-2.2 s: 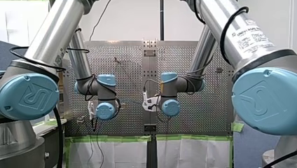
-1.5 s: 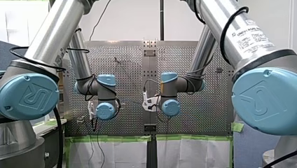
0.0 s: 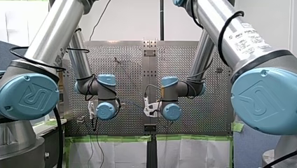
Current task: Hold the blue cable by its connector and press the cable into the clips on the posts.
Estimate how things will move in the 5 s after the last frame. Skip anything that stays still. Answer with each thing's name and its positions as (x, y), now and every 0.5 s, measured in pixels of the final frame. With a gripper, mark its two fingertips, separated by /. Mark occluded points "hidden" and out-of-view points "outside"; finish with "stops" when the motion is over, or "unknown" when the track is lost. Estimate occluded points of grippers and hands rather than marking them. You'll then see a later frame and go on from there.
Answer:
blue cable: (97, 132) (95, 132) (93, 132) (92, 131) (93, 127) (97, 122) (99, 117) (99, 114) (100, 114) (101, 113) (102, 112)
left gripper: (122, 102)/(122, 105) (119, 103)/(119, 106) (116, 105)/(116, 108) (113, 104)/(113, 107) (113, 97)/(113, 99) (116, 84)/(116, 87) (114, 73)/(114, 76) (113, 67)/(113, 69) (115, 67)/(115, 70) (117, 67)/(117, 70) (117, 65)/(117, 68)
right gripper: (158, 109)/(158, 111) (157, 106)/(157, 108) (156, 103)/(156, 105) (155, 98)/(155, 101) (153, 89)/(153, 91) (150, 83)/(150, 85) (148, 76)/(148, 79) (148, 73)/(148, 76) (147, 71)/(147, 74) (147, 69)/(147, 71) (146, 65)/(146, 67)

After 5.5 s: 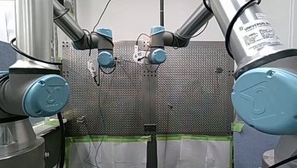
left gripper: (117, 63)/(117, 65) (117, 62)/(117, 65) (116, 60)/(116, 63) (115, 60)/(115, 63) (114, 60)/(114, 63) (115, 62)/(115, 65) (113, 61)/(113, 64) stops

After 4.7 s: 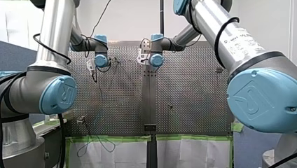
blue cable: (102, 105) (101, 106) (104, 109) (109, 110) (109, 110) (108, 109) stops
left gripper: (112, 61)/(112, 64) (110, 60)/(110, 63) (110, 71)/(110, 74) (114, 72)/(114, 75) (115, 69)/(115, 72) (115, 65)/(115, 68) (114, 64)/(114, 66) (113, 66)/(113, 69) (114, 63)/(114, 66) (115, 61)/(114, 64) (117, 59)/(117, 62)

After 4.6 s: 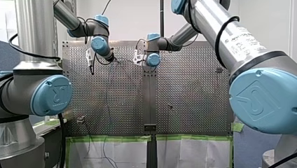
left gripper: (115, 60)/(115, 63) (118, 58)/(117, 61) (120, 57)/(120, 59) (123, 55)/(122, 58) (127, 55)/(126, 58) (127, 58)/(127, 60) stops
right gripper: (143, 61)/(143, 63) (144, 62)/(144, 64) (146, 62)/(146, 65) (147, 63)/(147, 65) (148, 64)/(148, 66) stops

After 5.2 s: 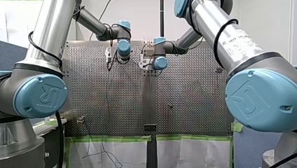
blue cable: (109, 105) (107, 102) (104, 97) (104, 94) (104, 92) (104, 90) (101, 92) (100, 93) (102, 93) (102, 95) (102, 96)
left gripper: (128, 59)/(127, 62) (131, 64)/(131, 66) (135, 70)/(135, 73) (140, 76)/(140, 78) (146, 82)/(145, 85) (151, 88)/(151, 91) (156, 91)/(155, 93) (160, 95)/(160, 98) (162, 102)/(162, 104) (165, 105)/(165, 108) (168, 107)/(168, 110)
right gripper: (149, 66)/(149, 69) (153, 74)/(153, 76) (159, 81)/(159, 84) (163, 82)/(163, 85) (168, 88)/(168, 91) (173, 94)/(173, 96) (177, 97)/(177, 100) (181, 99)/(181, 102) (185, 101)/(185, 103) (189, 106)/(189, 108) (193, 107)/(193, 109)

